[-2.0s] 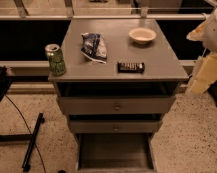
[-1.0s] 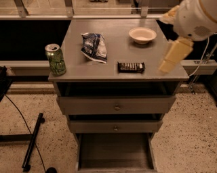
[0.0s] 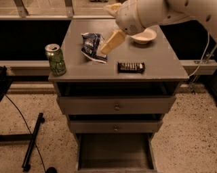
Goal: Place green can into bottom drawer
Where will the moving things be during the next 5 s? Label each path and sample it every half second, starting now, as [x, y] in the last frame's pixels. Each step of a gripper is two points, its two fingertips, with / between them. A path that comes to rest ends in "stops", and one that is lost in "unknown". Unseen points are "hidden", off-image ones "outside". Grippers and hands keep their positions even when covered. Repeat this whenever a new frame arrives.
green can: [56, 60] [56, 60] [56, 60] [56, 60] [56, 60] [56, 60] [56, 60] [58, 60] [74, 67] [95, 77] [107, 89]
robot gripper: [99, 54]/[104, 8] [83, 55]/[90, 15] [67, 56]/[75, 19] [56, 61]/[65, 25] [49, 64]/[59, 29] [44, 65]/[55, 34] [43, 65]/[52, 41] [47, 60]/[54, 45] [63, 68]/[68, 53] [86, 81]/[89, 62] [99, 95]/[101, 75]

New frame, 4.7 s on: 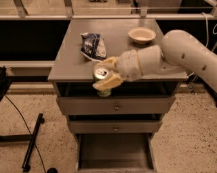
green can: [103, 80] [110, 93] [117, 106] [122, 116] [124, 122] [127, 131] [130, 141] [130, 147] [129, 149] [127, 150] [126, 149]
robot gripper: [94, 86]/[96, 65] [101, 100]/[103, 80] [109, 114]/[111, 95] [115, 125]/[117, 107] [117, 131]/[119, 114] [121, 138]/[123, 122] [124, 148]/[126, 133] [125, 154]/[127, 140] [124, 155]/[126, 141] [123, 155]/[126, 143] [121, 154]/[124, 143]

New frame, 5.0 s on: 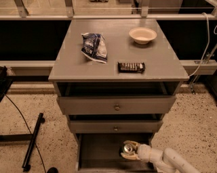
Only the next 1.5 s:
robot gripper: [121, 154]/[124, 143] [120, 154]/[122, 143] [117, 156]/[120, 145] [117, 154]/[120, 143]

